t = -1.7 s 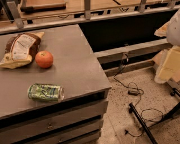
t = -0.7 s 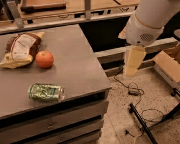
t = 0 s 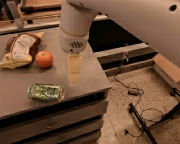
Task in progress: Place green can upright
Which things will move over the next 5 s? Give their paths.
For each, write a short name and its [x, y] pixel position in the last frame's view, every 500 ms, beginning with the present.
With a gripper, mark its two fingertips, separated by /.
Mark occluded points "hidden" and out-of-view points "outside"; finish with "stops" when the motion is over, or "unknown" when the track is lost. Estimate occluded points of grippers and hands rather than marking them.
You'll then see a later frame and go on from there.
green can: [46, 93] [46, 93] [46, 93] [46, 93] [46, 93] [46, 93] [46, 93] [46, 93] [46, 93] [47, 92] [46, 86]
robot gripper: [74, 84]/[67, 45] [69, 83]/[64, 44] [54, 82]/[52, 43] [41, 80]/[41, 42] [30, 85]/[32, 45] [24, 94]/[30, 52] [26, 102]/[33, 59] [31, 109]/[39, 66] [33, 112]/[42, 72] [34, 108]/[43, 79] [34, 98]/[40, 78]

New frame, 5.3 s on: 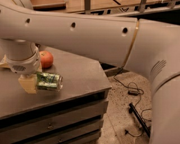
green can: [44, 81] [46, 78] [48, 74] [51, 71] [57, 70] [63, 67] [67, 62] [68, 54] [67, 50] [67, 55] [66, 60]
robot gripper: [33, 92]/[38, 73] [34, 88]/[39, 70] [36, 85]/[41, 67] [39, 82]/[44, 64] [45, 79]/[50, 61] [50, 75]/[55, 57] [55, 68]/[58, 50] [57, 58]/[57, 42] [57, 53]/[57, 37] [58, 57]/[58, 42] [58, 60]/[58, 46]

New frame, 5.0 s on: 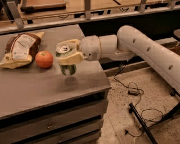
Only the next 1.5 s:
green can: [66, 60] [69, 66] [69, 69] [69, 69]
robot gripper: [58, 60]/[58, 46] [62, 68]/[62, 51] [65, 79]/[66, 53] [78, 86]/[78, 52]

